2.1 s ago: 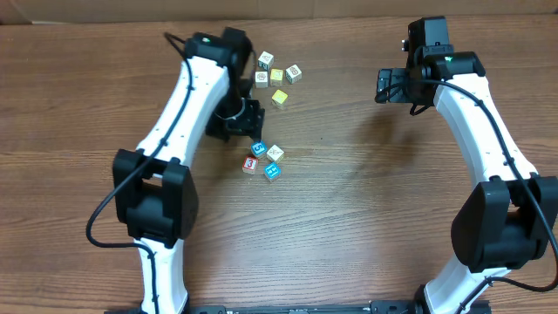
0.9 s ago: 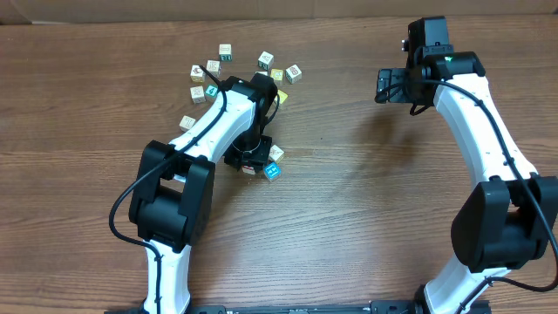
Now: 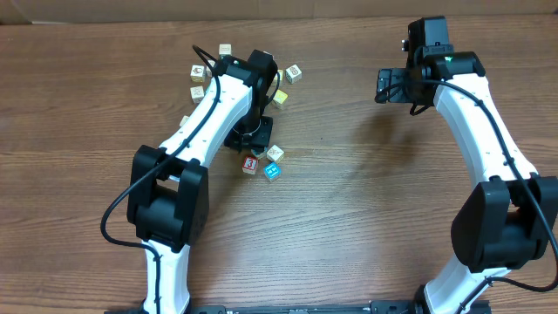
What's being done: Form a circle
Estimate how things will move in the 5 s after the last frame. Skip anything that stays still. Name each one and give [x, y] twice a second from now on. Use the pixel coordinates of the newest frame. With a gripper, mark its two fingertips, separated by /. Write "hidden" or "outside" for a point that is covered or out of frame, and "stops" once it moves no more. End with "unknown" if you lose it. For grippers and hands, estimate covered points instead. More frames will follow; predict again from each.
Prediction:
left gripper: [243, 141]/[255, 145] [234, 129]/[246, 132] [234, 166]/[244, 168] [237, 167]/[248, 169] [239, 163]/[249, 166] [240, 162]/[250, 167] [241, 162]/[250, 169] [241, 162]/[251, 169] [241, 162]/[251, 169] [242, 159]/[251, 167] [243, 152]/[253, 160]

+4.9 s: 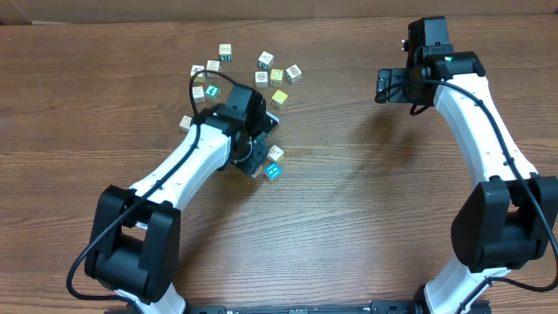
left gripper: [242, 154]/[251, 162] [253, 152]/[263, 158] [279, 177]/[288, 182] [278, 181]/[288, 187] [278, 183]/[287, 188] [277, 184]/[286, 189] [276, 183]/[285, 188] [275, 182]/[284, 187] [275, 181]/[284, 186] [275, 181]/[284, 186] [280, 167]/[289, 172]

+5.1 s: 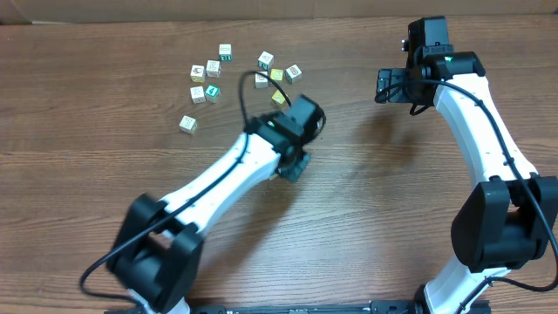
left gripper: [281, 163]/[290, 168] [235, 169]/[245, 171] [236, 177]/[247, 178] [237, 174]/[248, 175] [238, 174]/[248, 175] [238, 172]/[249, 173] [237, 162]/[247, 163] [231, 140]/[243, 141] [229, 132]/[241, 132] [224, 131]/[241, 130] [204, 119]/[235, 116]

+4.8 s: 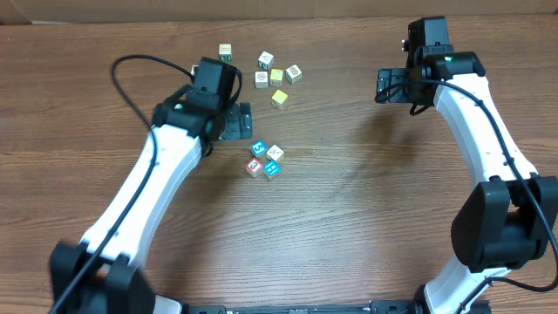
left gripper: [218, 129]/[242, 128] [183, 103]/[224, 97] [171, 120]/[221, 114] [154, 169]/[202, 159] [146, 187]/[194, 174] [148, 185]/[197, 177] [149, 183]/[200, 180] stops
right gripper: [379, 92]/[427, 92] [379, 92]/[427, 92] [379, 92]/[427, 92] [379, 92]/[427, 92] [379, 92]/[427, 92] [379, 92]/[427, 92] [379, 92]/[427, 92] [379, 92]/[427, 92] [380, 92]/[428, 92] [381, 91]/[430, 91] [387, 86]/[439, 88]

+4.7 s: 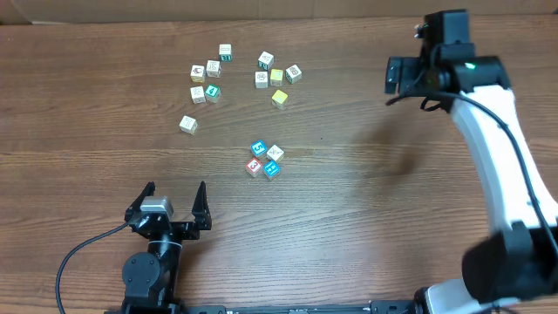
right gripper: [388, 83]/[439, 84] [387, 89]/[439, 91] [386, 94]/[439, 98] [371, 131]/[422, 133] [366, 174]/[416, 171] [367, 186]/[416, 181] [372, 183]/[421, 178] [379, 181]/[427, 175] [385, 177]/[435, 170] stops

